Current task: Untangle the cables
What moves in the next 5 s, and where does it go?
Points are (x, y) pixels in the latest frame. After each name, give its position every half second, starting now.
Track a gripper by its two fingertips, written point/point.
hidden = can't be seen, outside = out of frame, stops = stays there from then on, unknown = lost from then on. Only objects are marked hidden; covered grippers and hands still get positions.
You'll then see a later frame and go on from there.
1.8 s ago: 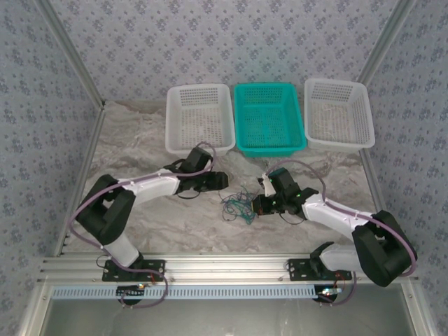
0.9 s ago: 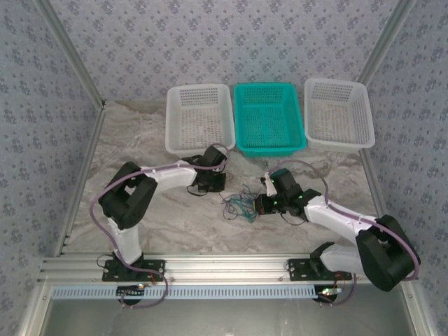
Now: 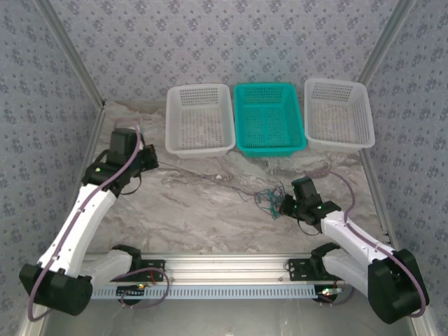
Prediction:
purple cable: (225, 184) (202, 170) (178, 148) (107, 84) (102, 49) (157, 56) (182, 97) (190, 119) (193, 126) stops
purple cable: (272, 197) (279, 195) (280, 193) (281, 194) (283, 194) (284, 195) (285, 195) (284, 194) (277, 188) (265, 172) (258, 153)
purple cable: (269, 201) (272, 200) (274, 198) (271, 194) (272, 192) (274, 192) (275, 192) (274, 193) (267, 192) (261, 182) (255, 167)
green cable: (274, 205) (278, 205) (280, 204) (284, 204) (287, 203) (288, 202) (289, 203) (288, 203) (277, 192) (265, 173) (258, 153)
green cable: (270, 199) (274, 198) (277, 197) (281, 197) (284, 197) (286, 197) (286, 197) (285, 196) (274, 185) (261, 166) (254, 147)
robot's left gripper: (152, 154)/(152, 154) (96, 123)/(96, 123) (56, 68)/(56, 68) (38, 5)/(38, 5) outside outside (166, 40)/(166, 40) (183, 79)/(196, 75) (174, 76)/(194, 74) (200, 151)/(216, 151) (216, 164)/(229, 164)
robot's right gripper: (285, 206)/(285, 206) (288, 206)/(288, 207) (290, 207)/(290, 207) (294, 207)/(295, 208) (298, 208)/(299, 208) (300, 208)/(300, 209) (300, 209)/(301, 209) (301, 209)/(301, 210) (288, 195)/(289, 195) (273, 173)/(273, 173) (266, 152)/(267, 152)

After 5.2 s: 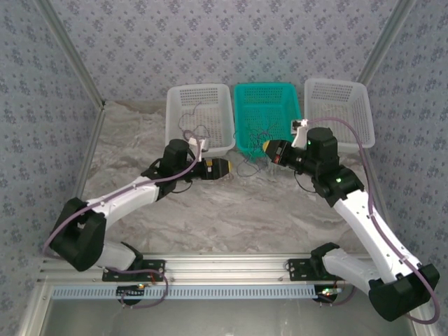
purple cable: (256, 145) (253, 134) (255, 130) (256, 126) (257, 123) (242, 132) (241, 138) (235, 163) (215, 165) (163, 126) (160, 85)
purple cable: (253, 160) (253, 148) (255, 144) (257, 140) (259, 136) (247, 150) (267, 152) (284, 191) (293, 214) (300, 211) (302, 208)
green cable: (256, 145) (254, 136) (255, 134) (256, 131) (257, 129) (243, 137) (264, 139) (286, 181) (302, 207) (310, 204) (312, 202)
green cable: (252, 139) (251, 130) (251, 128) (252, 125) (253, 123) (238, 132) (258, 133) (282, 175) (299, 202) (307, 199) (309, 197)
robot's left gripper: (218, 167)/(231, 166) (232, 161)/(245, 161) (244, 154)/(247, 154) (240, 158)/(244, 158) (221, 143)/(234, 160) (232, 142)/(243, 166) (230, 148)/(230, 148) (183, 150)/(183, 150) (158, 142)/(158, 142) (140, 99)/(140, 99) (151, 41)/(151, 41)
robot's right gripper: (265, 145)/(266, 146) (262, 138)/(262, 138) (262, 135)/(262, 136) (271, 137)/(272, 137) (268, 124)/(268, 124) (252, 136)/(252, 136) (272, 127)/(273, 127) (292, 187)/(292, 187) (312, 213)/(313, 213) (320, 210)/(321, 210) (318, 207)/(319, 208)

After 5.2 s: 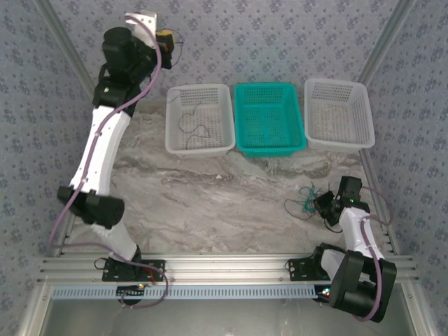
purple cable: (171, 69) (209, 116) (211, 121) (212, 127) stops
purple cable: (301, 208) (300, 207) (289, 188) (278, 169) (267, 136) (254, 128) (230, 131) (204, 136) (198, 136) (193, 118) (201, 105)
green cable: (311, 202) (311, 201) (297, 180) (283, 159) (270, 125) (259, 116) (268, 137) (288, 172) (299, 203) (300, 202) (285, 178)
green cable: (309, 197) (308, 196) (294, 175) (281, 153) (267, 120) (257, 111) (265, 131) (285, 165) (295, 198) (296, 197) (280, 172)
robot's left gripper: (169, 34)/(169, 34) (196, 83)/(198, 83) (179, 86)/(195, 88) (194, 119)/(208, 125) (234, 143)/(241, 144) (241, 138)/(245, 138) (226, 132)/(226, 132) (192, 128)/(192, 128) (185, 122)/(185, 122) (178, 81)/(178, 81) (185, 57)/(185, 57)
robot's right gripper: (318, 207)/(318, 207) (318, 206)/(318, 206) (308, 195)/(309, 196) (292, 155)/(292, 155) (274, 124)/(275, 124) (266, 112)/(266, 113) (273, 118)/(273, 119) (298, 180)/(299, 180) (307, 217)/(307, 217) (307, 212)/(308, 212) (300, 177)/(300, 177)

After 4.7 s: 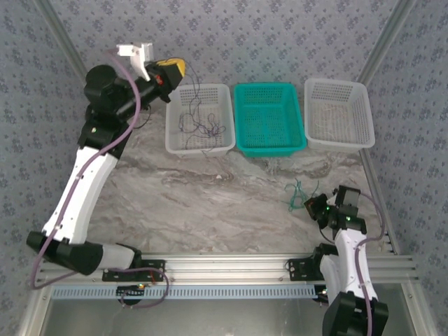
purple cable: (197, 110) (204, 102) (191, 129) stops
green cable: (299, 198) (276, 164) (250, 165) (237, 155) (243, 155) (249, 155) (255, 157) (261, 169) (256, 171) (248, 159) (242, 164)
green cable: (295, 192) (270, 158) (242, 158) (227, 148) (225, 147) (223, 146) (220, 146) (215, 150) (217, 165) (209, 171) (199, 181)
robot's left gripper: (182, 62)/(182, 62) (186, 64)/(186, 64) (182, 77)/(191, 75) (194, 112)/(203, 118) (210, 140)/(214, 143) (213, 140)/(213, 140) (186, 130)/(186, 130) (161, 134)/(161, 134) (157, 139)/(162, 139) (159, 145)/(171, 151) (202, 150)/(211, 166)
robot's right gripper: (305, 204)/(305, 204) (288, 164)/(288, 164) (261, 161)/(261, 161) (247, 150)/(247, 150) (241, 148)/(241, 148) (241, 148)/(241, 148) (265, 160)/(265, 160) (272, 168)/(273, 168) (266, 168)/(266, 169) (258, 154)/(258, 154) (249, 157)/(249, 156)

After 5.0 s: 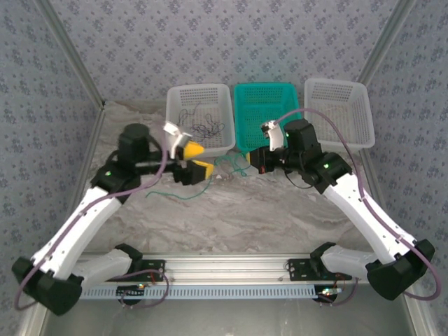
green cable: (242, 164) (241, 162) (256, 166) (275, 167) (269, 140) (264, 119) (261, 120) (258, 121) stops
green cable: (199, 181) (202, 171) (205, 165) (209, 164) (212, 164) (215, 163) (216, 161) (216, 159) (223, 158) (239, 139) (267, 106)
robot's left gripper: (203, 151)/(212, 166) (213, 167)/(216, 170) (199, 155)/(199, 155) (199, 155)/(199, 155) (205, 155)/(205, 155) (205, 155)/(205, 155) (209, 155)/(209, 155) (220, 154)/(220, 154) (223, 155)/(223, 155) (206, 142)/(219, 150) (179, 134)/(201, 149)
robot's right gripper: (248, 156)/(249, 156) (247, 153)/(247, 153) (282, 165)/(283, 165) (288, 173)/(289, 173) (291, 120)/(291, 120) (270, 108)/(282, 113) (268, 124)/(282, 125) (237, 160)/(247, 154) (249, 154)/(250, 153) (263, 130)/(264, 130) (299, 76)/(300, 76)

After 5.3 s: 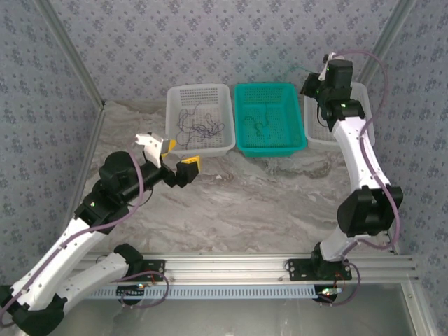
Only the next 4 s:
green cable: (288, 85) (285, 110) (283, 121) stops
robot's left gripper: (176, 143)/(199, 157) (174, 144)/(197, 156) (169, 145)/(194, 155) (155, 147)/(183, 153) (128, 167)/(158, 167) (120, 176)/(150, 173) (111, 181)/(137, 174) (125, 168)/(148, 164) (127, 165)/(150, 162)
robot's right gripper: (311, 79)/(312, 79) (286, 110)/(291, 112) (277, 104)/(299, 113) (300, 109)/(326, 116) (298, 167)/(323, 171) (304, 164)/(328, 167) (299, 161)/(323, 162) stops

